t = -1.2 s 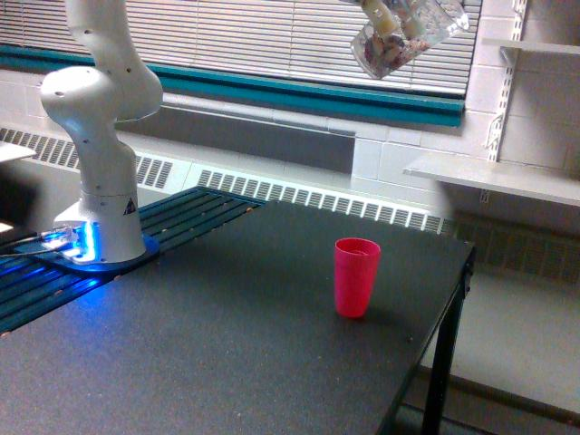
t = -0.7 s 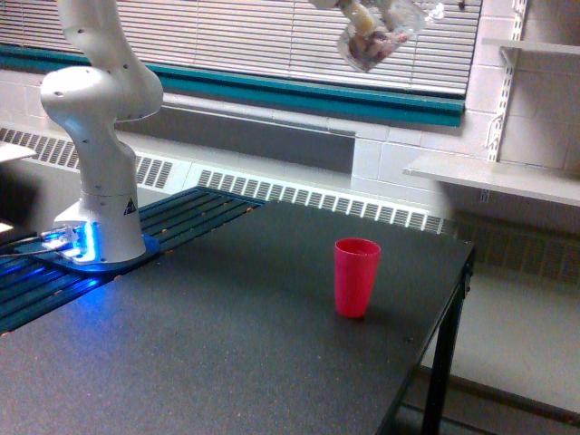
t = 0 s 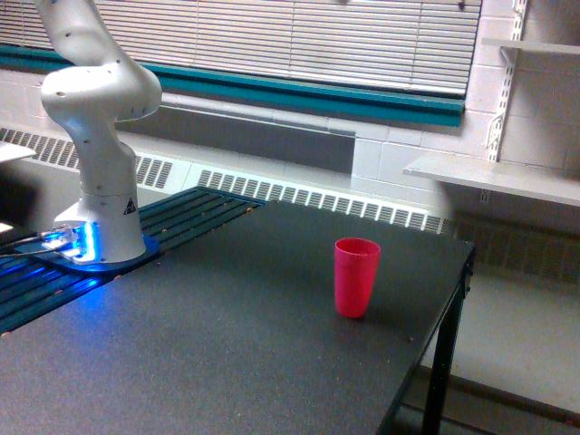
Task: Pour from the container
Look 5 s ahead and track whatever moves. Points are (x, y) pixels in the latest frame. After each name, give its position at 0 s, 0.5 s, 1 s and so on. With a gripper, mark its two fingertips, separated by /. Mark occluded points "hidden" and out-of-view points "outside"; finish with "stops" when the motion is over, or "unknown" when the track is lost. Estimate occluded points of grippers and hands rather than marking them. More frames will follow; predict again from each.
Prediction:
clear plastic container: hidden hidden (397, 12) (391, 45) (380, 88) (365, 120) (346, 144) (334, 164) (330, 179) (327, 187) (322, 193)
small pink and white pieces: hidden hidden (382, 32) (373, 64) (365, 105) (353, 139) (333, 161) (320, 180) (319, 194) (316, 202) (311, 207)
gripper: outside outside (399, 20)/(400, 20) (391, 54)/(391, 54) (378, 99)/(378, 99) (364, 132)/(364, 131) (342, 156)/(343, 156) (331, 176)/(332, 175) (329, 191)/(329, 190) (326, 195)/(327, 195) (320, 201)/(321, 200)

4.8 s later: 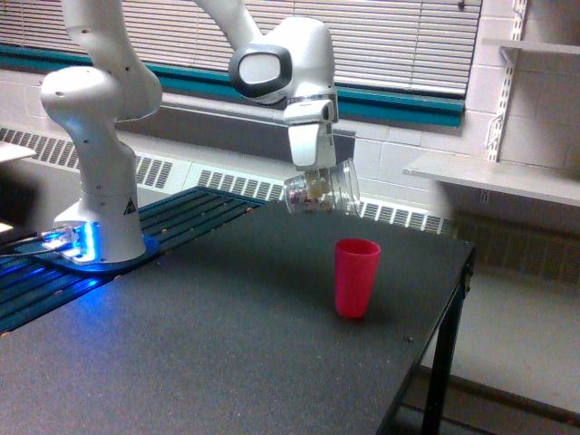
clear plastic container: (323, 190) (321, 198) (320, 201) (321, 206) (320, 213) (321, 213) (323, 214) (323, 212) (325, 211) stops
small pink and white pieces: (312, 205) (310, 210) (308, 213) (308, 216) (307, 220) (308, 220) (309, 220) (308, 218) (312, 218) (335, 231) hidden
gripper: (321, 198)/(322, 198) (320, 206)/(320, 205) (319, 208)/(319, 208) (319, 213)/(320, 213) (318, 219)/(318, 219) (322, 217)/(322, 217) (320, 218)/(321, 218) (320, 217)/(320, 217) (322, 216)/(322, 216) (320, 219)/(320, 219) (323, 215)/(322, 215)

